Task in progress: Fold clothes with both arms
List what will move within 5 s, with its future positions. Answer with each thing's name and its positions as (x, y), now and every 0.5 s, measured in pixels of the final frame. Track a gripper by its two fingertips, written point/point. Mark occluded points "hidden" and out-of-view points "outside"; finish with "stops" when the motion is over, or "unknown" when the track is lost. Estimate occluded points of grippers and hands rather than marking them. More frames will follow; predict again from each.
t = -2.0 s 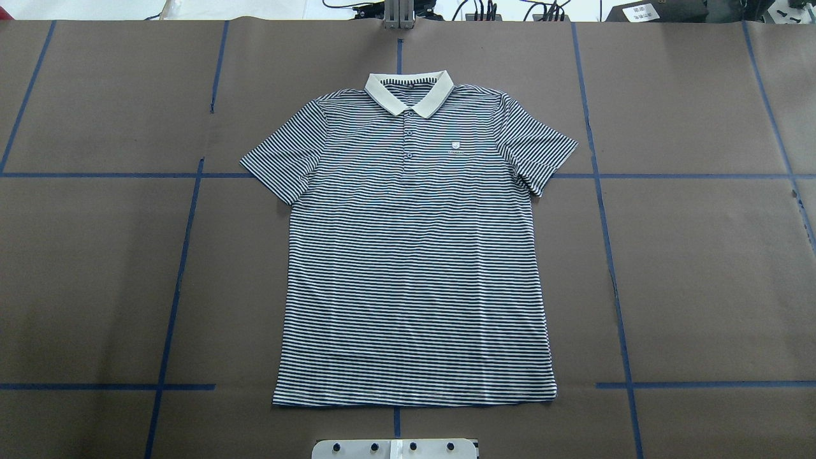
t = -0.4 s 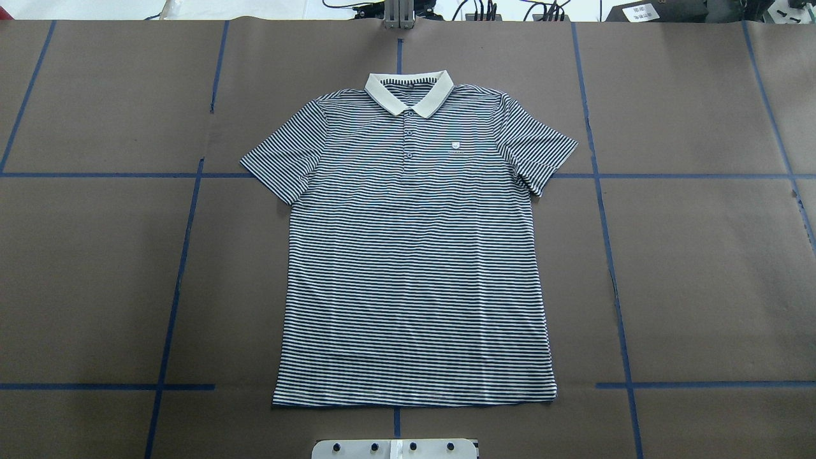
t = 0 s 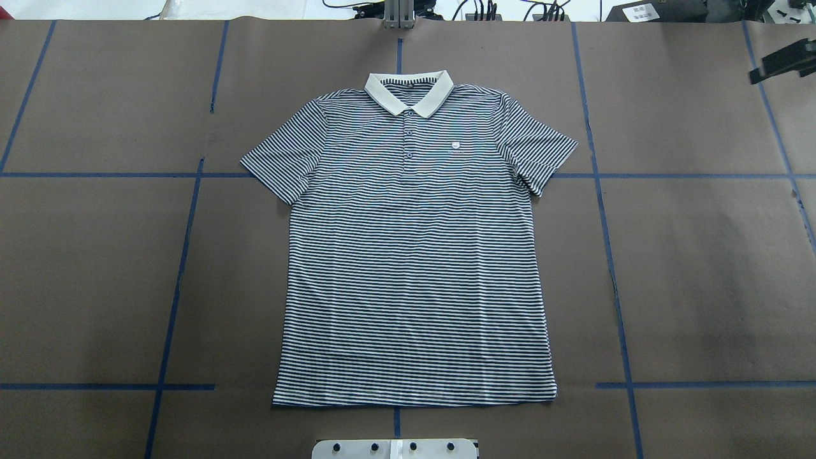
robot's left gripper: outside outside/(16, 78) outside/(22, 81) outside/(23, 82) outside/(26, 83) outside/(26, 83) outside/(26, 83) outside/(26, 84) outside/(26, 84) outside/(26, 84) (13, 56)/(51, 84)
robot's right gripper: (749, 79)/(794, 72) (603, 83)/(642, 86) (563, 112)/(594, 115) (557, 135)/(580, 136) (558, 145)/(580, 146) (564, 145)/(566, 145) (554, 134)/(555, 134) (495, 123)/(496, 123) (442, 129)/(442, 129) (432, 130)/(445, 134) (447, 98)/(491, 102)

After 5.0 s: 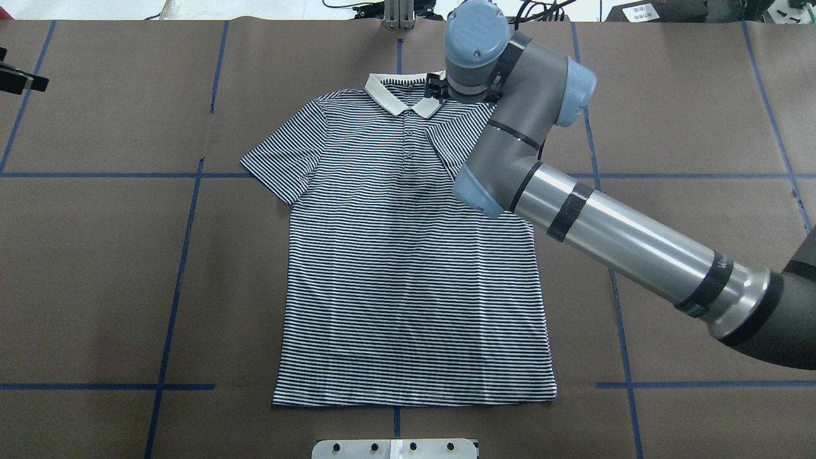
robot's left gripper: (11, 56)/(49, 84) (123, 57)/(165, 69) (204, 93)/(246, 97) (233, 140)/(254, 139) (231, 151)/(252, 149) (234, 154)/(253, 153) (243, 155)/(256, 154) (252, 156)/(253, 156) (273, 145)/(274, 145) (316, 131)/(316, 131) (353, 133)/(354, 133)
robot's right gripper: (445, 99)/(490, 103) (555, 85)/(601, 81) (664, 100)/(708, 90) (691, 112)/(733, 102) stops

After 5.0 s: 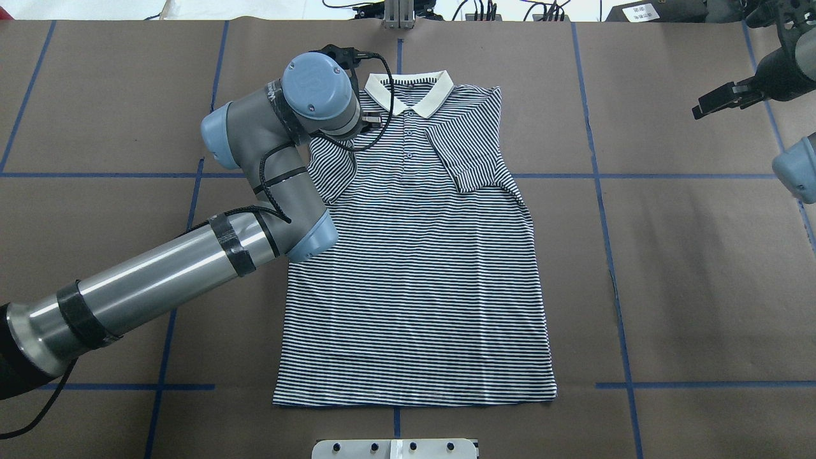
robot's left gripper: (353, 132)/(353, 132) (364, 134)/(377, 134) (337, 146)/(383, 147) (311, 186)/(357, 190) (310, 282)/(357, 288) (291, 362)/(326, 361) (281, 387)/(312, 385) (274, 390)/(304, 388) (272, 393)/(300, 392) (282, 398)/(294, 398) (289, 399)/(290, 399)
robot's right gripper: (695, 114)/(737, 104) (691, 111)/(734, 103) (648, 117)/(691, 117) (586, 202)/(632, 210) (546, 311)/(589, 325) (539, 343)/(577, 357) stops

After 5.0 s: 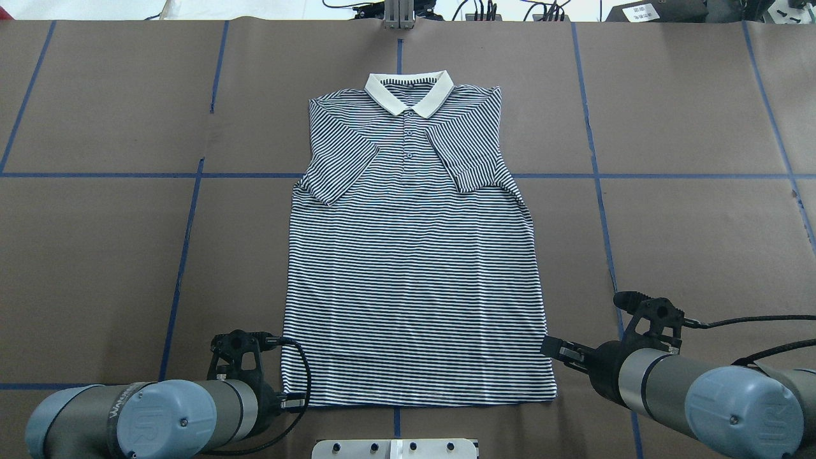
striped polo shirt: (412, 250) (412, 250) (412, 250) (412, 250) (412, 250) (412, 250) (414, 262) (415, 275) (411, 305) (411, 231) (408, 212)
robot's left gripper: (289, 399)/(290, 399) (293, 398)/(293, 398) (295, 391)/(296, 391) (296, 391)/(297, 391) (297, 391)/(298, 391) (297, 391)/(298, 391) (297, 391)/(297, 391) (257, 420)/(258, 420) (260, 361)/(261, 361) (268, 210)/(269, 210) (285, 146)/(286, 146)
robot's right gripper: (543, 345)/(581, 359) (549, 366)/(579, 378) (542, 374)/(568, 383) (534, 375)/(560, 384) (534, 377)/(558, 385) (543, 383)/(547, 385) (547, 390)/(548, 390) (566, 409)/(567, 409) (566, 366)/(567, 367) (557, 224)/(559, 225) (527, 152)/(528, 153)

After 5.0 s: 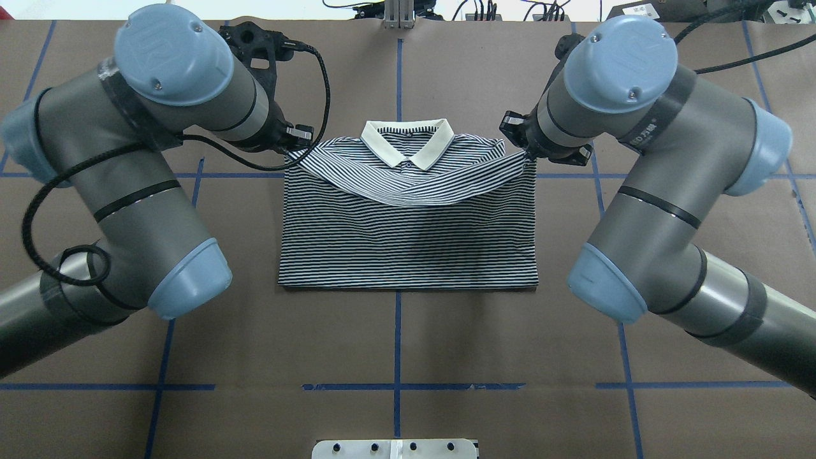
robot's left gripper: (285, 147)/(286, 147) (298, 125)/(299, 125) (293, 131)/(294, 131) (291, 136)/(293, 136) (257, 144)/(296, 157) (267, 196)/(309, 209) (271, 258)/(299, 263) (273, 268)/(298, 271) (275, 269)/(299, 271) (278, 269)/(297, 272) (282, 269)/(296, 271)
robot's right gripper: (528, 153)/(529, 154) (508, 134)/(508, 134) (516, 139)/(517, 139) (513, 136)/(526, 141) (518, 123)/(558, 132) (536, 120)/(582, 128) (544, 121)/(591, 128) stops

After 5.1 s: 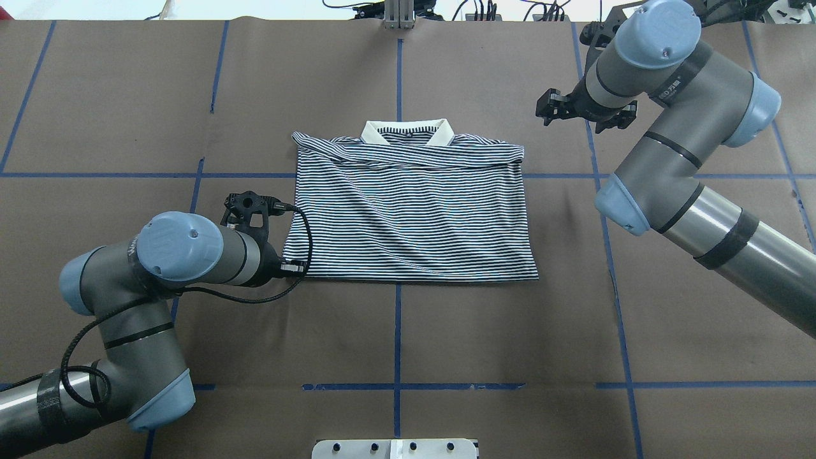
striped polo shirt: (408, 208) (408, 207) (372, 193) (349, 176) (335, 159) stops
robot's left gripper: (286, 269)/(293, 270) (277, 250)/(277, 250) (232, 163)/(232, 163) (248, 83)/(249, 83) (232, 69)/(239, 72) (200, 53)/(235, 73) (190, 57)/(229, 78) (186, 61)/(225, 81) stops
robot's right gripper: (547, 121)/(594, 128) (546, 121)/(593, 128) (546, 122)/(593, 129) (546, 122)/(593, 129) (532, 127)/(578, 137) (470, 128)/(512, 146) (420, 131)/(448, 151) (413, 141)/(438, 159) (416, 145)/(438, 161) (420, 149)/(434, 158) (426, 153)/(427, 154)

